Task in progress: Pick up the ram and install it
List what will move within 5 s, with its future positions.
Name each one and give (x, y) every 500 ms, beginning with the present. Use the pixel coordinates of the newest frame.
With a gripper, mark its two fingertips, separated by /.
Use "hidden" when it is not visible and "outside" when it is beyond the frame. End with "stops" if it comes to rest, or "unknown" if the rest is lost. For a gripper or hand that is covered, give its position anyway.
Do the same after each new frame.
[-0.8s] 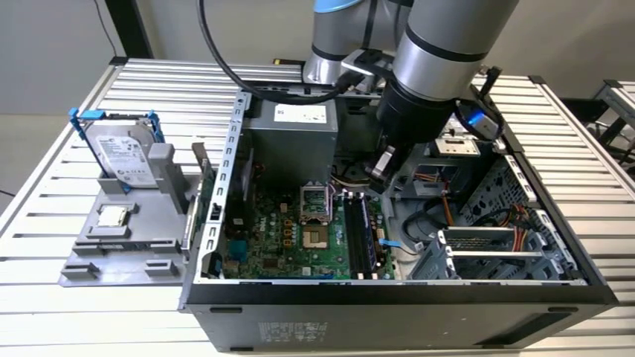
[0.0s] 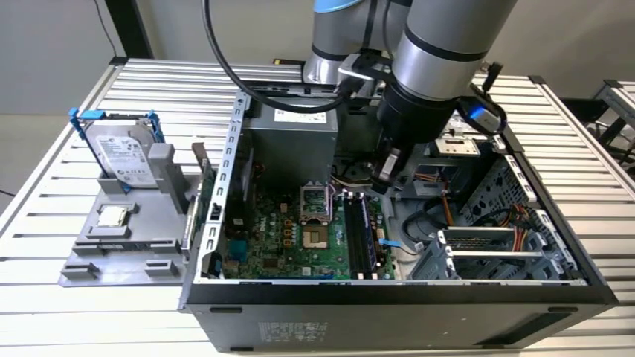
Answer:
gripper: (379, 188)/(379, 188) (381, 189)/(381, 189) (381, 189)/(381, 189) (381, 190)/(381, 190) (381, 191)/(381, 191) (381, 191)/(381, 191) (380, 193)/(380, 193) (379, 194)/(379, 194) (379, 198)/(379, 198) (378, 203)/(378, 203) (377, 207)/(377, 207)

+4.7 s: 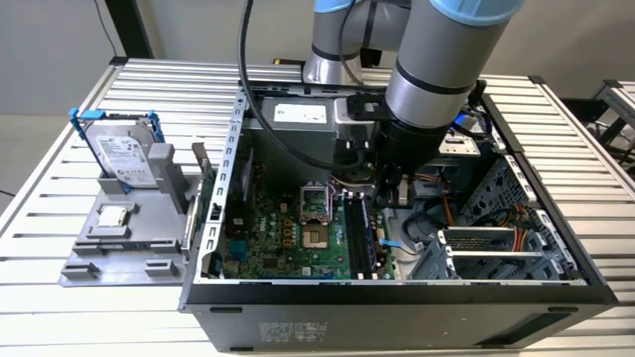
gripper: (377, 205)/(377, 205) (377, 207)/(377, 207) (376, 209)/(376, 209) (375, 216)/(375, 216) (374, 222)/(374, 222) (373, 225)/(373, 225) (372, 228)/(372, 228) (372, 228)/(372, 228) (375, 220)/(375, 220) (378, 211)/(378, 211) (382, 202)/(382, 202)

